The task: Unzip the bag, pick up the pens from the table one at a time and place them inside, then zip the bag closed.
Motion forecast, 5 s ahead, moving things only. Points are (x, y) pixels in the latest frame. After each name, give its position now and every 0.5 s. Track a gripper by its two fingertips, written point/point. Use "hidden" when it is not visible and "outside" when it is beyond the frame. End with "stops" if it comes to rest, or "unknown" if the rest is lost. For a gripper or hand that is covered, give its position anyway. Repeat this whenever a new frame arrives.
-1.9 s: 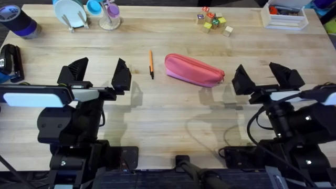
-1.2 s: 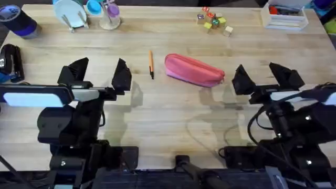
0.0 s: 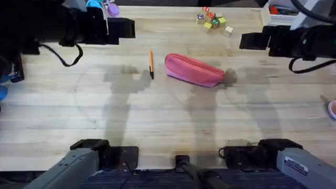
robot's left gripper: (97, 30)/(127, 30) (105, 29)/(133, 33) (133, 12)/(152, 38) (140, 8)/(155, 36) (161, 32)/(168, 55) (171, 46)/(176, 65) (173, 48)/(177, 64) (177, 56)/(177, 57) stops
robot's right gripper: (245, 43)/(273, 44) (245, 43)/(273, 44) (245, 43)/(273, 44) (245, 42)/(273, 44) (246, 39)/(274, 41) (245, 40)/(274, 41) (245, 40)/(274, 41) (242, 46)/(269, 48) (237, 67)/(262, 71) (235, 62)/(255, 78) (240, 63)/(254, 83)

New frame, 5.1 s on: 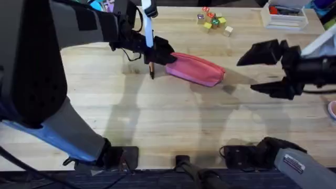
robot's right gripper: (240, 64)/(253, 84) (237, 70)/(242, 89) (238, 70)/(243, 90) (239, 71)/(244, 91) (237, 68)/(242, 87) (226, 65)/(234, 82) (216, 62)/(224, 79) (216, 65)/(220, 75) (218, 66)/(221, 73) (221, 69)/(221, 69) (219, 66)/(219, 66)

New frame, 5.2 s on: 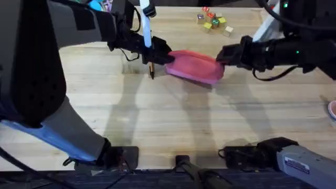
pink zippered pencil bag: (194, 67) (191, 64) (188, 62) (183, 60) (182, 61) (185, 64) (187, 66) stops
robot's left gripper: (175, 57)/(175, 57) (175, 56)/(175, 56) (172, 55)/(172, 55) (169, 55)/(169, 55) (169, 54)/(169, 54) (173, 55)/(173, 55) stops
robot's right gripper: (220, 59)/(220, 59) (218, 59)/(218, 59) (206, 55)/(206, 55) (193, 52)/(193, 52) (191, 51)/(191, 51) (191, 48)/(217, 45) (212, 40)/(241, 40) (204, 48)/(229, 40) (200, 52)/(223, 43) (195, 60)/(216, 52) (193, 60)/(212, 52)

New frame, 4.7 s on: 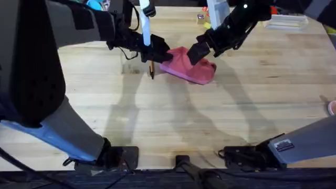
robot's right gripper: (194, 62)/(213, 54) (192, 62)/(211, 55) (195, 61)/(208, 56) (197, 60)/(207, 56) (201, 60)/(202, 60) (201, 60)/(201, 60) (194, 53)/(194, 53) (178, 40)/(178, 40) (172, 37)/(172, 37) (166, 42)/(166, 42) (167, 45)/(187, 41)

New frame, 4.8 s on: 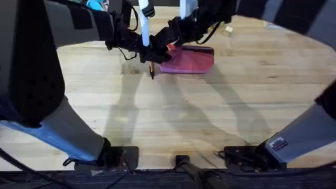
robot's left gripper: (172, 55)/(172, 55) (173, 55)/(173, 55) (175, 46)/(178, 65) (163, 29)/(170, 49) (150, 35)/(160, 50) (150, 35)/(160, 50) (147, 31)/(158, 48) (146, 25)/(158, 45) (136, 17)/(153, 43) (133, 21)/(150, 47) (133, 21)/(150, 47)
robot's right gripper: (159, 46)/(173, 45) (182, 46)/(204, 38) (185, 48)/(206, 39) (188, 52)/(204, 35) (187, 43)/(197, 19) (189, 38)/(195, 23) (193, 34)/(193, 34) (194, 43)/(194, 43) (193, 47)/(193, 47) (191, 49)/(191, 49) (188, 54)/(188, 54)

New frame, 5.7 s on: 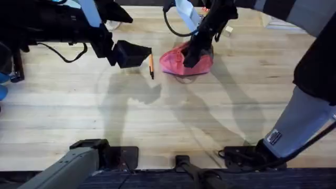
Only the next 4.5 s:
orange pen with black tip: (151, 65) (151, 65) (151, 65) (151, 65) (151, 65) (151, 65) (151, 65) (152, 64) (149, 65) (144, 66)
robot's left gripper: (133, 21)/(150, 47) (131, 21)/(148, 47) (120, 30)/(141, 46) (122, 49)/(144, 48) (128, 43)/(152, 39) (132, 48)/(155, 46) (132, 57)/(153, 54) (134, 56)/(151, 54) (144, 57)/(148, 57) (146, 56)/(147, 56)
robot's right gripper: (184, 63)/(190, 47) (186, 61)/(193, 44) (204, 41)/(217, 21) (208, 37)/(223, 16) (208, 37)/(223, 16) (218, 24)/outside stops

